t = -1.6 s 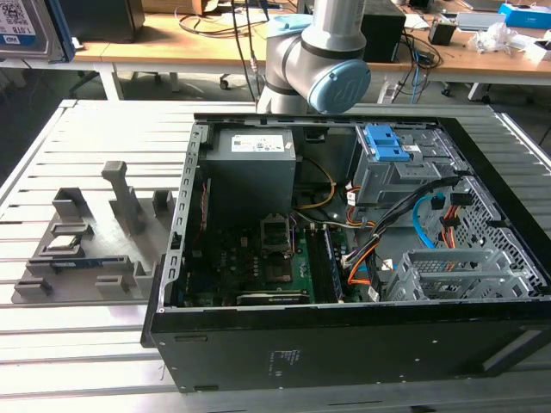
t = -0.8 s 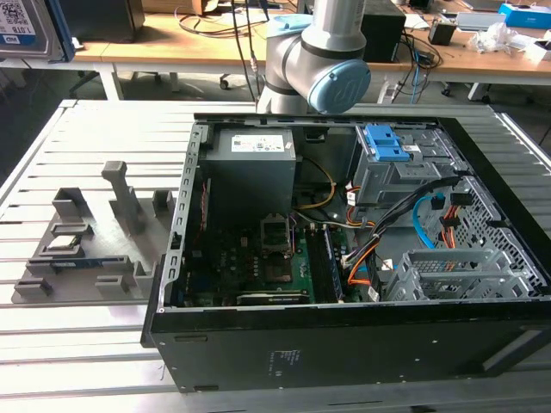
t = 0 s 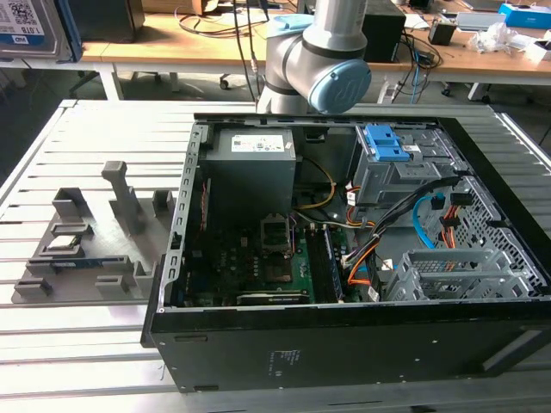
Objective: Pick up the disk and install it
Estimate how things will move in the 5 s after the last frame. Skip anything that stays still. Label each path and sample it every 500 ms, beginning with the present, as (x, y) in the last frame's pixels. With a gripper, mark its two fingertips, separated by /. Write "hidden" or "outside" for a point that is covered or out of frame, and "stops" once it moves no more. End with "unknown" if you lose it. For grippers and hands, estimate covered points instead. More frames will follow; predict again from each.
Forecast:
hard disk in blue caddy: (15, 4) (26, 4) (37, 4) (51, 4) (65, 4) (77, 4) (95, 4) (114, 4) (134, 4) (154, 4) (167, 4)

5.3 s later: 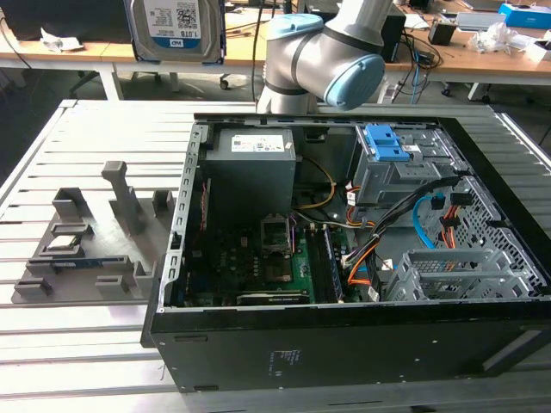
hard disk in blue caddy: (174, 4) (184, 4) (195, 5) (208, 5) (221, 9) (234, 14) (248, 18) (271, 30) (292, 40) (308, 49) (316, 57)
black two-finger gripper: outside outside outside outside outside outside outside outside (280, 20)/(279, 12) (296, 31)/(296, 22) (304, 40)/(303, 31)

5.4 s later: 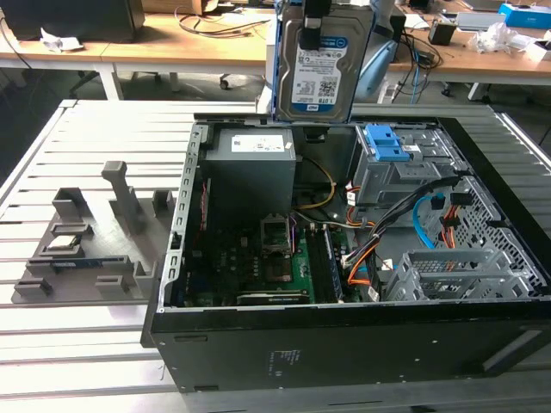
hard disk in blue caddy: (321, 64) (327, 77) (329, 82) (330, 87) (331, 92) (332, 97) (335, 108) (338, 117) (340, 126) (343, 135) (346, 144)
black two-finger gripper: (309, 48)/(308, 39) (313, 62)/(312, 52) (314, 68)/(313, 57) (315, 73)/(314, 63) (315, 78)/(315, 68) (316, 84)/(316, 74) (319, 96)/(318, 84) (322, 106)/(320, 94) (325, 116)/(323, 103) (327, 125)/(326, 112) (330, 135)/(328, 122)

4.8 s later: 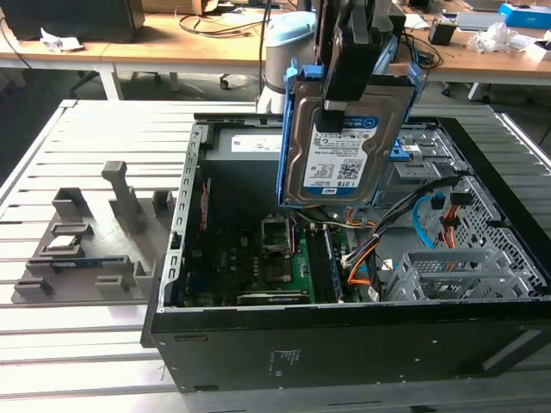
hard disk in blue caddy: (344, 140) (348, 149) (351, 159) (354, 168) (357, 177) (361, 186) (364, 194) (391, 196) (424, 195) (457, 195) (482, 194)
black two-finger gripper: (329, 131)/(327, 118) (332, 141)/(330, 128) (335, 152)/(332, 138) (337, 163)/(335, 148) (340, 173)/(338, 158) (343, 184)/(340, 167) (346, 194)/(343, 177) (377, 196)/(372, 179) (414, 196)/(407, 179) (451, 195)/(442, 179) (480, 195)/(470, 179)

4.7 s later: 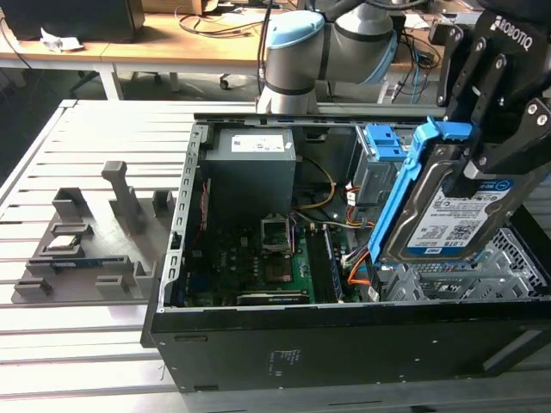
hard disk in blue caddy: (463, 194) (495, 194) (514, 193) (523, 193) (524, 193) (524, 194) (523, 198) (515, 204) (506, 206) (500, 212) (495, 219)
black two-finger gripper: (458, 195)/(449, 179) (494, 195)/(484, 179) (515, 195)/(503, 179) (525, 195)/(513, 179) (526, 195)/(514, 179) (526, 197)/(514, 181) (523, 200)/(511, 184) (514, 206)/(503, 190) (504, 208)/(493, 192) (497, 215)/(487, 199) (490, 223)/(481, 207)

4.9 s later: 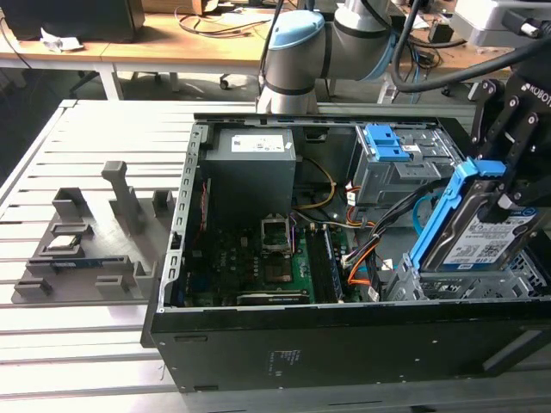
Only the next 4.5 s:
hard disk in blue caddy: (496, 218) (490, 226) (485, 233) (480, 240) (476, 247) (458, 270) (444, 286) stops
black two-finger gripper: (492, 221)/(482, 206) (485, 230)/(476, 214) (479, 237)/(470, 222) (473, 245)/(465, 230) (468, 252)/(460, 237) (468, 255)/(455, 231) (467, 253)/(454, 229) (464, 244)/(458, 235) stops

